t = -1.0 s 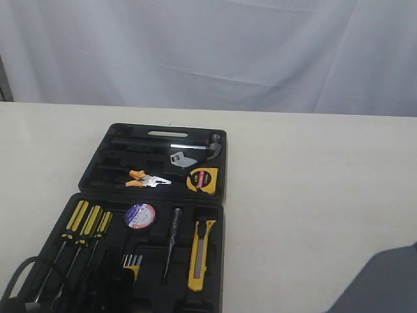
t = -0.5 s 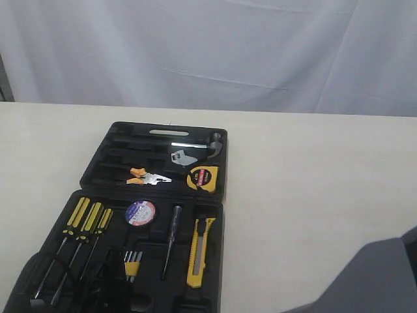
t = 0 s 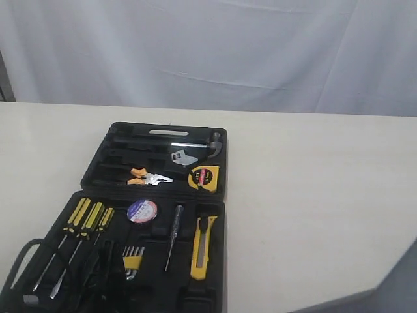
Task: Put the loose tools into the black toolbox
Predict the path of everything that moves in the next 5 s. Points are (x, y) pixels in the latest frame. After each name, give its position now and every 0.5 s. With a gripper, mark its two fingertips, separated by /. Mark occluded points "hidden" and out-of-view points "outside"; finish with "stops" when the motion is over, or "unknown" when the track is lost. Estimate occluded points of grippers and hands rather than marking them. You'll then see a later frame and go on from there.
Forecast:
black plastic toolbox: (139, 223) (149, 230) (158, 236) (179, 199) (199, 185) (210, 198) stops
robot's right gripper: outside/(111, 287) outside/(104, 307) (113, 303)/(115, 285) (134, 193)/(138, 181) (196, 114)/(201, 112) (234, 167)/(255, 151) (233, 160)/(255, 144) (230, 153)/(257, 143) (265, 66)/(292, 62) (335, 161)/(336, 161) (382, 116)/(382, 116)

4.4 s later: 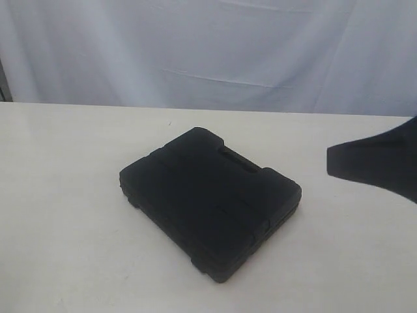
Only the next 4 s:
robot's right gripper: (335, 156)/(335, 156) (367, 114)/(367, 114) outside outside outside outside stops

